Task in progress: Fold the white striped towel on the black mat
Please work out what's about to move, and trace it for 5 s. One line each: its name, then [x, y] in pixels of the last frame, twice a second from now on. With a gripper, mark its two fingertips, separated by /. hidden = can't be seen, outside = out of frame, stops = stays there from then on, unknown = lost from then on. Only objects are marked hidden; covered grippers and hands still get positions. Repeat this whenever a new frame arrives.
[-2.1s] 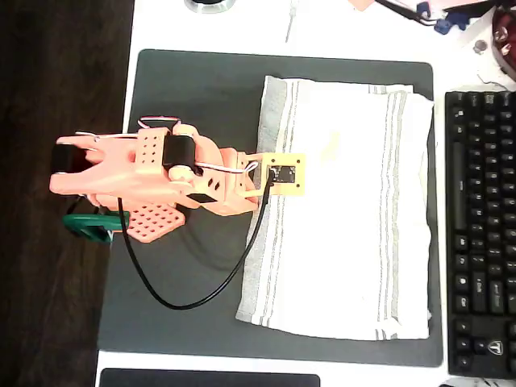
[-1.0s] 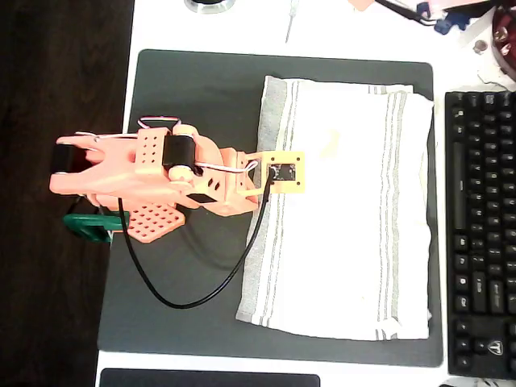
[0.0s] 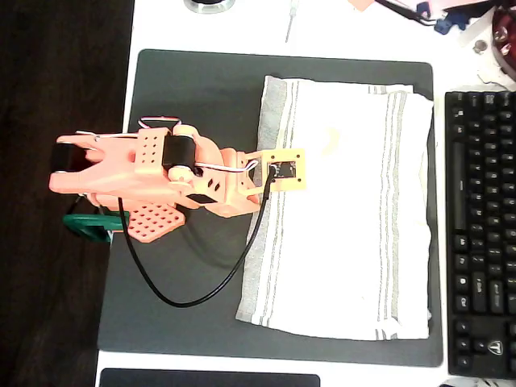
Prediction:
white striped towel: [339, 210] [339, 210] [339, 210] [339, 210] [339, 210] [339, 210] [339, 210] [337, 206] [336, 193] [337, 196] [339, 213]
orange robot gripper: [240, 189]/[248, 187] [276, 167]/[285, 163] [304, 126]/[321, 122] [331, 87]/[355, 84] [337, 84]/[368, 84] [338, 91]/[370, 95] [341, 96]/[362, 98] [340, 88]/[348, 88] [341, 68]/[347, 68] [354, 92]/[360, 92] [372, 147]/[378, 148]

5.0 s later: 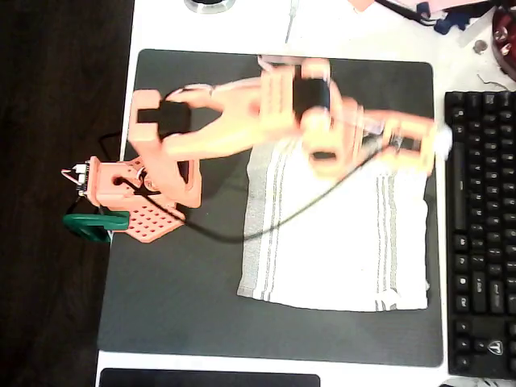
white striped towel: [339, 213] [335, 250] [335, 250] [335, 250] [335, 250] [335, 250] [335, 250] [329, 248] [322, 246] [316, 244] [325, 246]
orange robot gripper: [372, 147]/[378, 148] [331, 279]/[339, 282] [312, 246]/[334, 250] [281, 201]/[304, 200] [248, 200]/[268, 204] [223, 233]/[239, 249] [226, 241]/[245, 259] [230, 239]/[246, 253] [235, 233]/[246, 243] [240, 228]/[246, 233] [281, 231]/[289, 236]

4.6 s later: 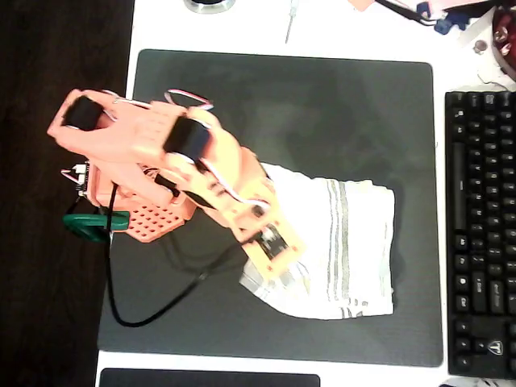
white striped towel: [314, 244] [327, 247] [340, 250] [349, 252] [349, 251] [350, 251] [356, 257] stops
orange robot gripper: [241, 227]/[246, 231] [291, 232]/[299, 237] [341, 236]/[352, 243] [372, 226]/[385, 233] [371, 206]/[380, 210] [371, 242]/[378, 246] [361, 279]/[367, 284] [354, 277]/[360, 282] [326, 227]/[332, 229] [293, 207]/[299, 208] [259, 198]/[266, 199]

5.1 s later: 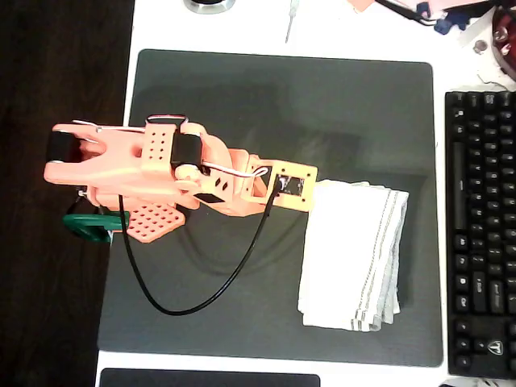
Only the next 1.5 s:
orange robot gripper: [252, 197]/[259, 197] [245, 193]/[252, 193] stops

